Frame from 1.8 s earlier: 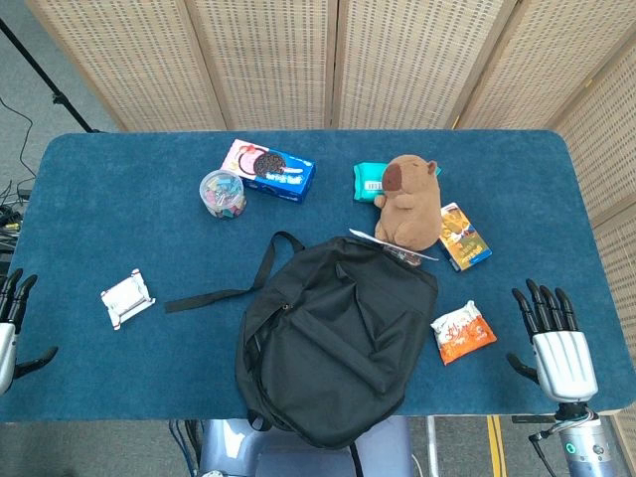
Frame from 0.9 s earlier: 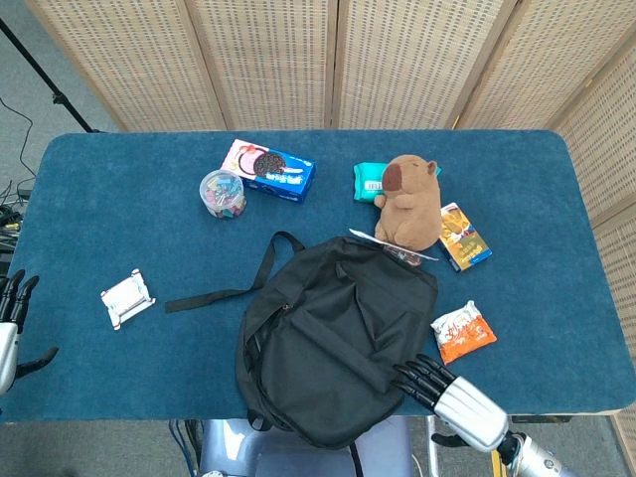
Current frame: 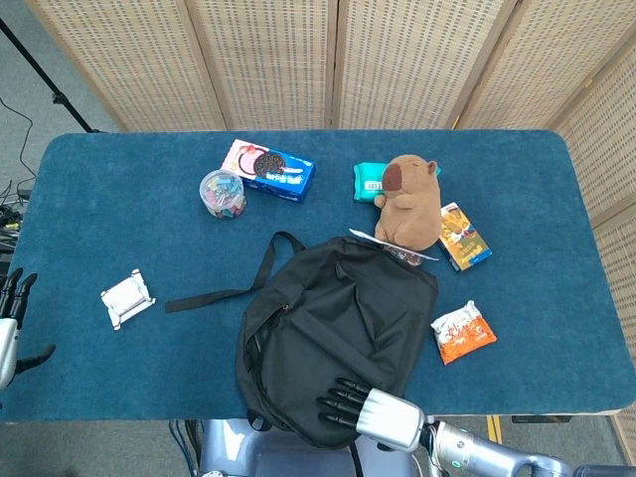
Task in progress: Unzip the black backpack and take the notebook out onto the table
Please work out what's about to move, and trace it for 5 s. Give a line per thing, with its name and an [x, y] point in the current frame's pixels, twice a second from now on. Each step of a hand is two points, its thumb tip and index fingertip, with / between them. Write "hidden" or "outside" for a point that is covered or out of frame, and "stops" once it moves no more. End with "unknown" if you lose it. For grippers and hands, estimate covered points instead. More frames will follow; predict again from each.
left robot hand: [54, 346]/[36, 274] [55, 345]/[37, 274] [56, 346]/[39, 275] [56, 346]/[39, 275] [68, 348]/[55, 278] [118, 349]/[125, 283] [207, 373]/[237, 343] [261, 380]/[287, 361] [300, 383]/[326, 369] [318, 387]/[345, 371] [327, 388]/[355, 369]
right robot hand: [378, 445]/[320, 415] [356, 427]/[311, 394] [343, 419]/[320, 397] [343, 400]/[332, 382] [357, 354]/[347, 336] [379, 309]/[368, 290] [386, 304]/[375, 285] [387, 306]/[375, 289] [389, 308]/[376, 292] [393, 309]/[379, 294] [396, 309]/[382, 295]

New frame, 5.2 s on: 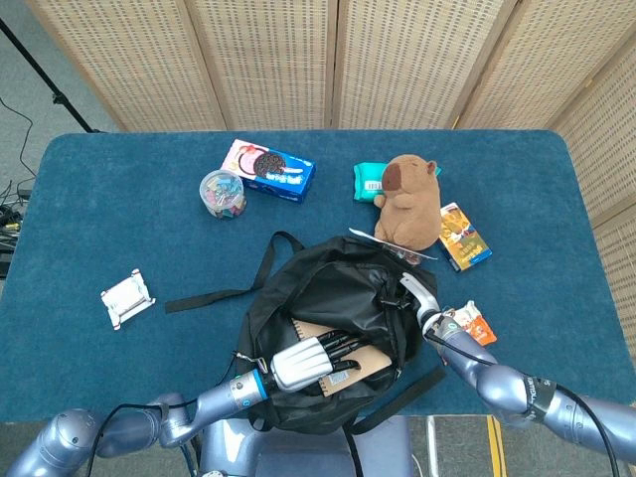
brown spiral notebook: [346, 350] [347, 349] [347, 346] [344, 342] [337, 335] [328, 329] [326, 329] [325, 324] [289, 313] [210, 322] [179, 325]
left robot hand: [330, 386]/[359, 367] [334, 386]/[365, 367] [335, 383]/[367, 367] [332, 379]/[365, 361] [327, 373]/[359, 355] [317, 364]/[347, 345] [308, 360]/[335, 333] [300, 351]/[326, 316] [260, 316]/[286, 290] [176, 261]/[192, 254] [147, 252]/[133, 209]
right robot hand: [396, 308]/[384, 295] [401, 306]/[387, 293] [405, 304]/[392, 292] [409, 302]/[396, 290] [413, 300]/[400, 288] [416, 299]/[402, 287] [416, 299]/[402, 286] [416, 300]/[402, 286] [414, 303]/[401, 289] [409, 309]/[396, 295] [403, 315]/[393, 298]

